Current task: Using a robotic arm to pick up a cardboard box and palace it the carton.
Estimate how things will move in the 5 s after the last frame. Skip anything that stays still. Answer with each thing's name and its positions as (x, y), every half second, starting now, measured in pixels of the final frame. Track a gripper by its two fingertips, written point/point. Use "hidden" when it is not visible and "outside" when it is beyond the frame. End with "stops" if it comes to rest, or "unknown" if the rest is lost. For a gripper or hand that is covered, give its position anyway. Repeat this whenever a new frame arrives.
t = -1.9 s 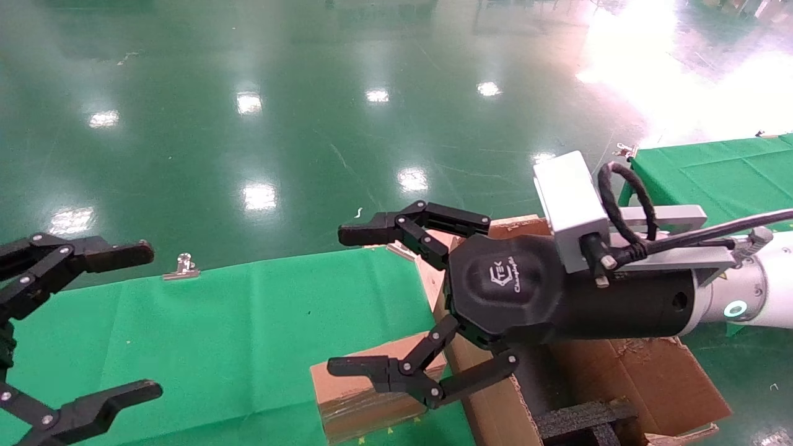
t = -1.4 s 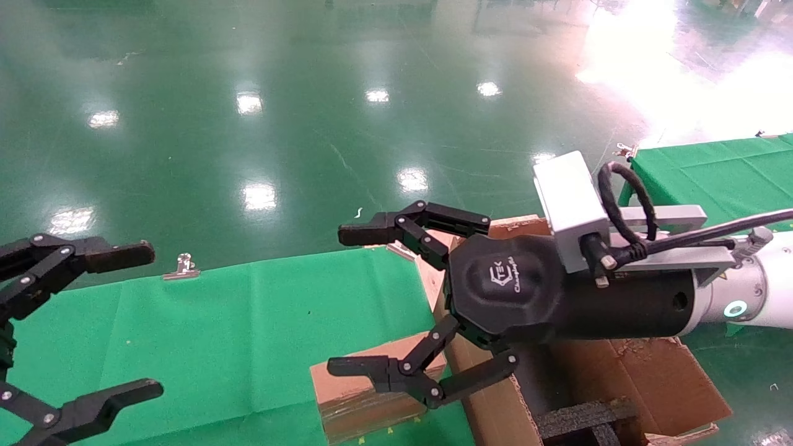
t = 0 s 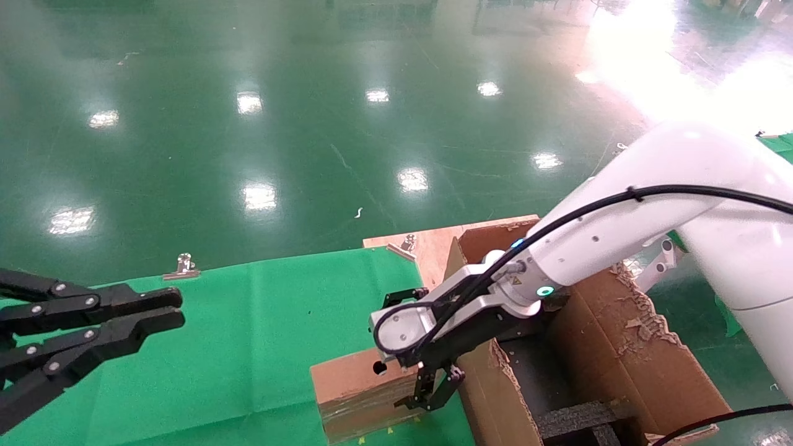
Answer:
small brown cardboard box: (377, 385) (377, 385) (377, 385) (378, 375) (381, 318) (411, 224) (530, 204) (607, 251) (603, 267) (599, 279) (612, 297)
robot's left gripper: (85, 346)/(84, 325) (85, 343)/(85, 327) (81, 364)/(78, 310) (64, 396)/(62, 291) (50, 414)/(49, 282) stops
robot's right gripper: (399, 395)/(378, 337) (403, 395)/(379, 340) (399, 391)/(379, 344) (392, 382)/(381, 354) (394, 320)/(389, 307) (437, 219)/(433, 206) (553, 214)/(552, 202) (624, 253)/(624, 242) (615, 261)/(618, 252) (610, 272)/(616, 268) (623, 285)/(630, 282)

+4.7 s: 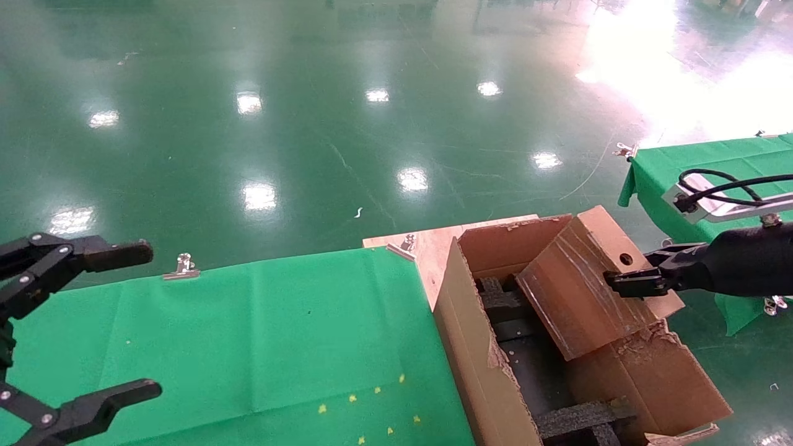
small brown cardboard box: (598, 282) (621, 306) (633, 317) (617, 327) (600, 336) (594, 342) (592, 346) (588, 348) (579, 353) (570, 358) (570, 358)
robot's right gripper: (611, 275)/(617, 271) (634, 293)/(642, 291) (640, 307)/(647, 305) (621, 317)/(628, 315) (598, 328)/(605, 326) (589, 341)/(596, 338) (588, 345)/(594, 342) (586, 340)/(600, 334) (576, 304)/(602, 291) (522, 238)/(553, 214) (505, 236)/(535, 209)

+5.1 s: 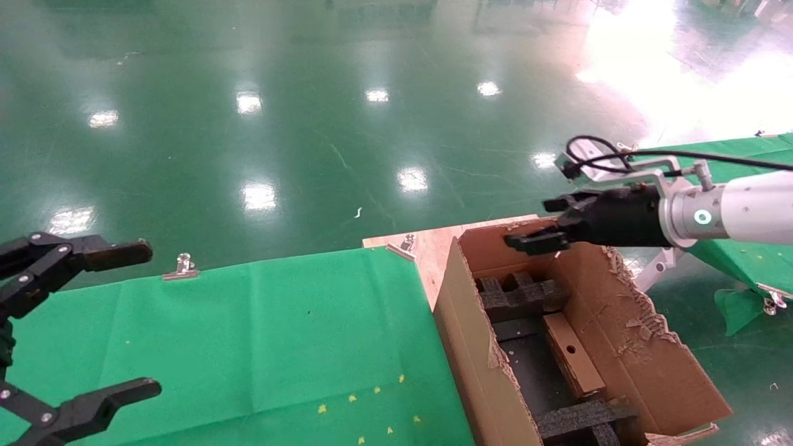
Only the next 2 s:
robot's right gripper: (501, 238)/(531, 211) (446, 256)/(472, 223) (394, 278)/(415, 232) (354, 307)/(369, 239) (341, 350)/(347, 246)

